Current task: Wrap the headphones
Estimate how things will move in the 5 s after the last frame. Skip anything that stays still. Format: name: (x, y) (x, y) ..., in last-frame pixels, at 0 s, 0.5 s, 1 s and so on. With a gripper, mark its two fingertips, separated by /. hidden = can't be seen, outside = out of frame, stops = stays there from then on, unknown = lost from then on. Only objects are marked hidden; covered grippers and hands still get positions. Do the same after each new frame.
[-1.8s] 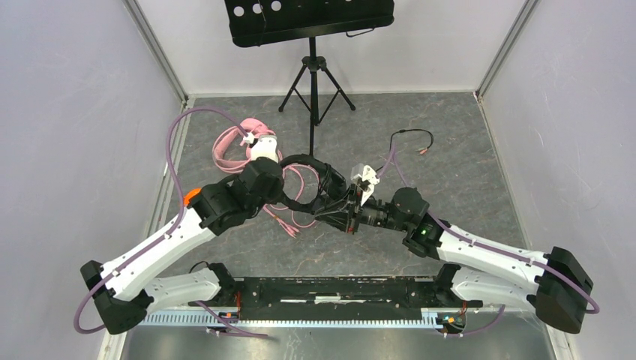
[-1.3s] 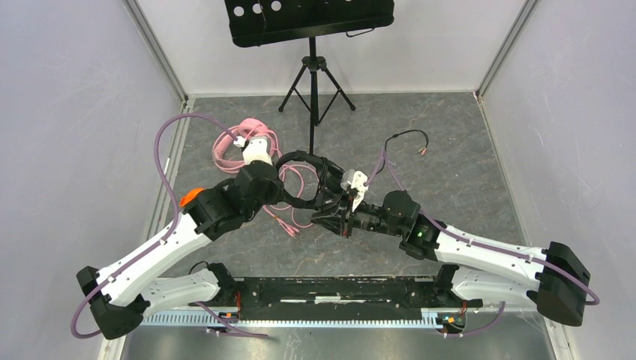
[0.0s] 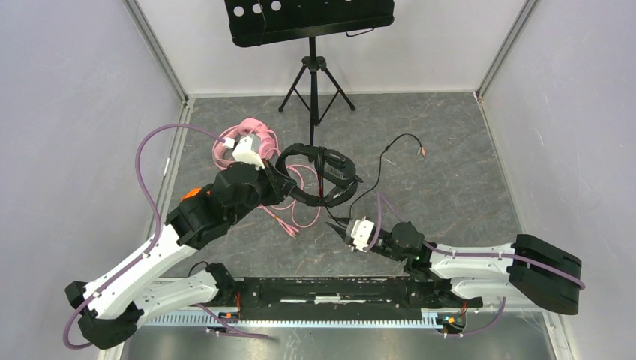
black headphones with cable: (318, 175) (318, 175) (319, 179) (323, 190) (327, 214) (323, 218) (318, 220) (314, 216) (311, 213) (308, 211) (304, 212)
robot's left gripper: (292, 181)/(293, 181) (294, 182)/(295, 181) (294, 182)/(295, 182) (299, 193)/(300, 193) (301, 208)/(302, 209) (298, 212)/(299, 212) (293, 203)/(294, 204) (289, 194)/(291, 195) (285, 188)/(286, 189) (283, 186)/(284, 187) (278, 186)/(279, 187)
robot's right gripper: (326, 221)/(327, 217) (328, 225)/(329, 221) (330, 219)/(331, 218) (337, 214)/(337, 214) (356, 196)/(357, 195) (368, 187)/(368, 187) (364, 192)/(364, 192) (351, 196)/(351, 196) (349, 207)/(349, 207) (341, 217)/(341, 217) (329, 223)/(329, 223)

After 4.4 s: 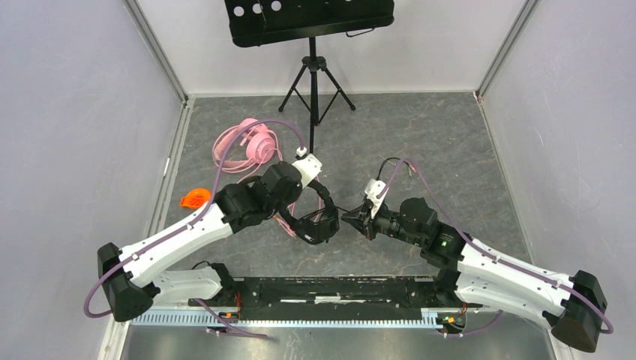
black headphones with cable: (309, 212) (304, 212) (304, 208) (306, 201) (313, 193) (316, 191) (318, 185) (321, 182) (324, 180) stops
robot's left gripper: (284, 186)/(285, 187) (278, 186)/(279, 187) (273, 184)/(274, 185) (274, 190)/(276, 191) (280, 190)/(282, 190) (283, 191)/(285, 191) (289, 189)/(290, 189) (291, 187)/(292, 187) (301, 187)/(302, 187) (308, 185)/(309, 185) (310, 185)/(311, 184)
robot's right gripper: (342, 216)/(342, 216) (330, 222)/(330, 222) (322, 223)/(323, 222) (320, 222)/(320, 220) (320, 218)/(320, 216) (313, 214)/(313, 214) (313, 216)/(314, 214) (318, 218)/(320, 214) (325, 222)/(326, 218) (329, 224)/(331, 219) (328, 219)/(332, 212)

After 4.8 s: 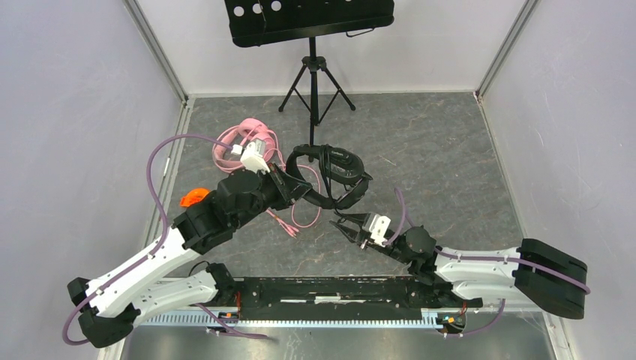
black headphones with cable: (328, 177) (329, 177) (328, 177) (326, 177) (320, 170) (315, 163) (317, 186) (314, 220) (305, 227) (305, 219) (305, 218)
robot's left gripper: (309, 185)/(310, 184) (311, 185)/(312, 185) (312, 186)/(312, 186) (313, 187)/(314, 186) (303, 184)/(304, 183) (292, 163)/(293, 163) (289, 178)/(290, 178) (288, 199)/(289, 199) (286, 198)/(287, 200) (285, 186)/(286, 187) (287, 183)/(288, 184)
robot's right gripper: (329, 220)/(333, 213) (325, 221)/(330, 212) (322, 228)/(326, 218) (328, 226)/(328, 226) (336, 226)/(336, 226) (336, 223)/(336, 223) (353, 202)/(353, 202) (357, 205)/(357, 205) (347, 218)/(347, 218) (338, 234)/(338, 234) (331, 235)/(331, 235)

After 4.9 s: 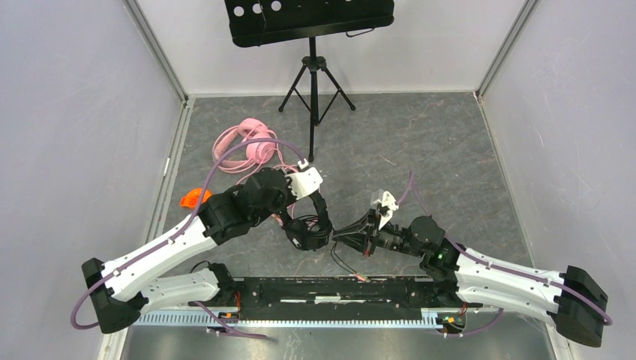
black headphones with cable: (305, 218) (303, 216) (303, 215) (303, 214) (303, 214) (303, 214) (303, 212) (303, 211) (302, 209) (302, 205) (303, 201)
robot's left gripper: (287, 184)/(288, 185) (285, 180)/(286, 181) (283, 179)/(284, 180) (281, 178)/(282, 179) (282, 178)/(283, 179) (282, 178)/(283, 179) (281, 178)/(283, 179) (277, 179)/(279, 180) (274, 183)/(275, 184) (270, 181)/(272, 181) (271, 178)/(272, 178)
robot's right gripper: (332, 235)/(332, 235) (327, 234)/(327, 234) (327, 234)/(327, 232) (326, 235)/(327, 232) (326, 234)/(327, 233) (325, 233)/(325, 233) (325, 233)/(325, 231) (324, 230)/(325, 228) (322, 229)/(323, 228) (327, 218)/(327, 218) (328, 208)/(329, 207)

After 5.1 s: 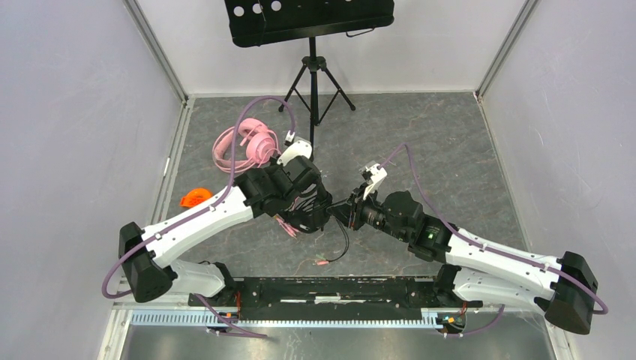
black headphones with cable: (303, 202) (302, 203) (305, 208) (316, 200) (323, 188) (329, 176) (333, 167) stops
robot's left gripper: (272, 180)/(273, 180) (271, 183)/(273, 184) (278, 194)/(280, 194) (289, 196)/(290, 196) (298, 187)/(299, 186) (304, 180)/(305, 179) (304, 177)/(305, 176) (305, 173)/(306, 172) stops
robot's right gripper: (328, 208)/(330, 207) (326, 209)/(329, 207) (329, 211)/(332, 209) (335, 195)/(340, 193) (328, 202)/(334, 199) (333, 203)/(339, 198) (346, 196)/(353, 189) (347, 197)/(353, 192) (346, 210)/(354, 199) (363, 179)/(374, 168) (352, 162)/(368, 157)

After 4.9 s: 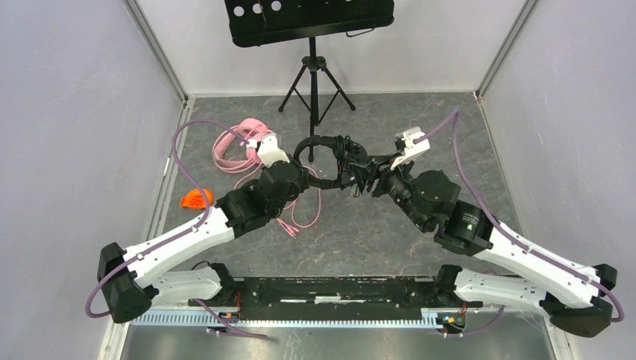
robot's right gripper: (352, 162)/(368, 156) (352, 161)/(363, 157) (350, 158)/(350, 158) (342, 158)/(342, 158) (340, 171)/(341, 171) (339, 176)/(339, 176) (340, 178)/(340, 178) (342, 183)/(342, 183) (344, 185)/(344, 185) (350, 193)/(354, 189) (362, 177)/(371, 171)

